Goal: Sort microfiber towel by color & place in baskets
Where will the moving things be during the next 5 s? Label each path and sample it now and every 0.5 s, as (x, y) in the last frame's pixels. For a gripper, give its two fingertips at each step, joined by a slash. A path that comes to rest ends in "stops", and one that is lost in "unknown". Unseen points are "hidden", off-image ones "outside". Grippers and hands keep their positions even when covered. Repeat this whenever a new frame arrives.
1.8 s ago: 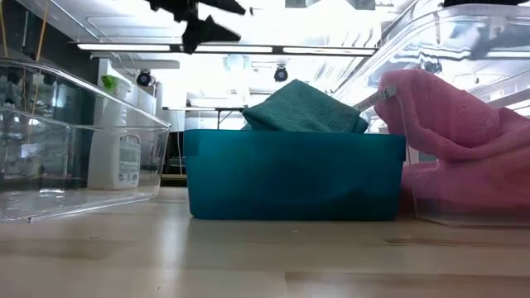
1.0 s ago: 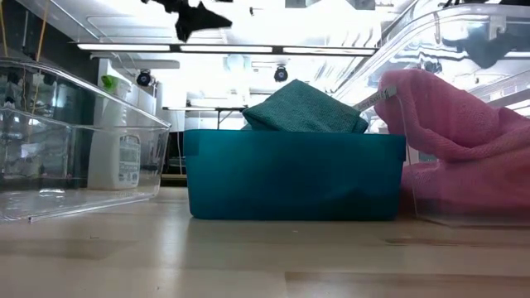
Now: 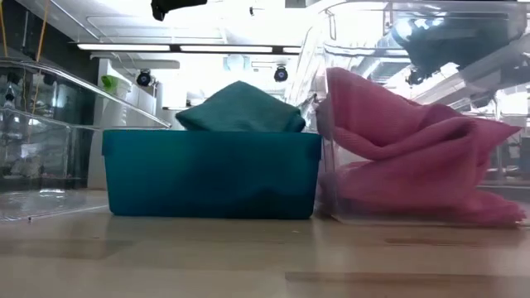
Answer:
crumpled teal towel: hidden hidden hidden hidden hidden hidden (487, 54) (446, 21) (272, 17) (248, 51) (237, 73)
golden yellow towel: hidden hidden hidden hidden hidden hidden (507, 147) (508, 161) (508, 171) stops
robot's left gripper: (206, 0)/outside (205, 5)/outside (205, 6)/outside (205, 6)/outside (205, 6)/outside (204, 8)/outside (204, 7)/outside outside outside outside outside
robot's right gripper: (476, 107)/(477, 108) outside outside outside outside outside outside outside outside outside (220, 1)/(220, 1)

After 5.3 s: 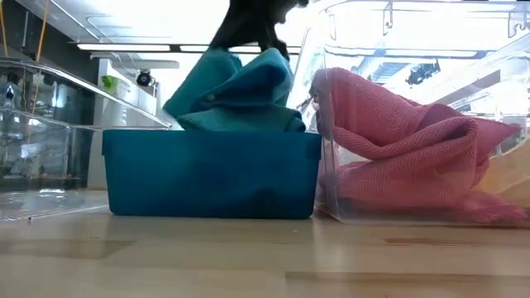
crumpled teal towel: (233, 83) (251, 128) (245, 124) (240, 121) stops
robot's right gripper: (214, 52)/(214, 52) (216, 121)/(216, 121) (211, 79)/(224, 97) (249, 30)/(262, 60) (343, 15)/(354, 26) (414, 11)/(423, 42) outside/(418, 33) outside/(412, 33) outside/(413, 33) outside/(409, 33) outside/(410, 33)

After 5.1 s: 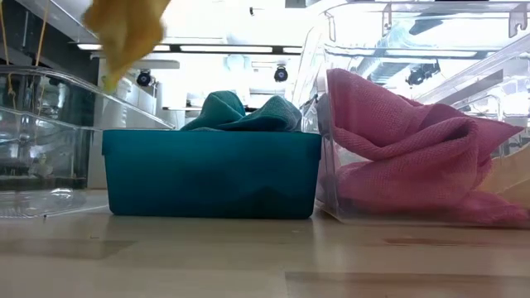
pale yellow towel: (125, 29) (56, 112) (53, 139) (63, 156) (63, 156) (63, 156) (63, 156) (63, 156) (63, 156) (63, 156) (62, 160)
golden yellow towel: (508, 175) (508, 175) (508, 175) (508, 175) (510, 178) (511, 180) (512, 182) (363, 117) (214, 51) (65, 23) (72, 75)
robot's left gripper: outside (56, 56)/(56, 56) (60, 90)/(49, 83) outside outside outside outside outside stops
robot's right gripper: outside/(410, 33) (386, 7)/(404, 39) (379, 12)/(398, 43) outside outside outside outside outside outside outside outside/(100, 7)

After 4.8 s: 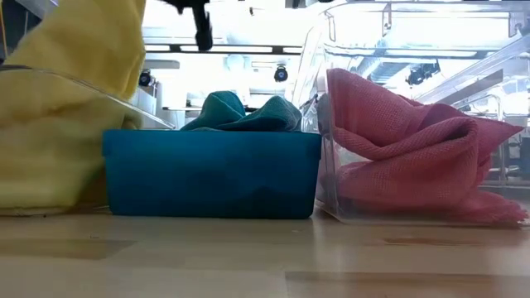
pale yellow towel: (63, 157) (61, 164) (60, 169) (60, 169) (60, 171) stops
golden yellow towel: (76, 66) (66, 89) (58, 108) (58, 108) (59, 119) (64, 134) (78, 119) (65, 124) (61, 141) (65, 132) (65, 132)
robot's left gripper: outside outside outside (130, 50)/(121, 29) (87, 102)/(85, 101) (100, 175)/(100, 175) (142, 77)/(142, 77) (92, 69)/(92, 69) (65, 126)/(60, 125) (117, 28)/(91, 9) (167, 24)/(161, 9)
robot's right gripper: outside (62, 4)/(94, 47) (202, 34)/(210, 53) (358, 46)/(359, 56) (399, 40)/(414, 69) (402, 38)/(416, 69) (400, 31)/(410, 64) (399, 30)/(410, 64) (392, 27)/(405, 61) (387, 22)/(401, 57) (387, 9)/(402, 51)

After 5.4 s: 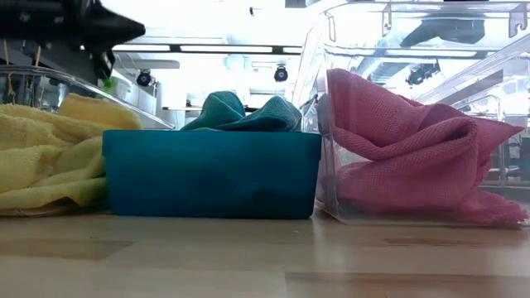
robot's left gripper: (146, 31)/(145, 30) (143, 60)/(143, 60) (143, 57)/(142, 57) (143, 58)/(142, 58) (143, 58)/(142, 58) (143, 58)/(142, 58) (143, 58)/(142, 58) (143, 58)/(143, 58) (141, 52)/(141, 52) (134, 66)/(134, 65) (134, 65)/(134, 65)
robot's right gripper: (386, 5)/(401, 48) (426, 15)/(431, 35) (436, 11)/(436, 12) (411, 17)/(411, 17) (407, 46)/(407, 46) (410, 94)/(410, 94) (408, 97)/(408, 97) (406, 98)/(406, 98) (416, 65)/(416, 65) stops

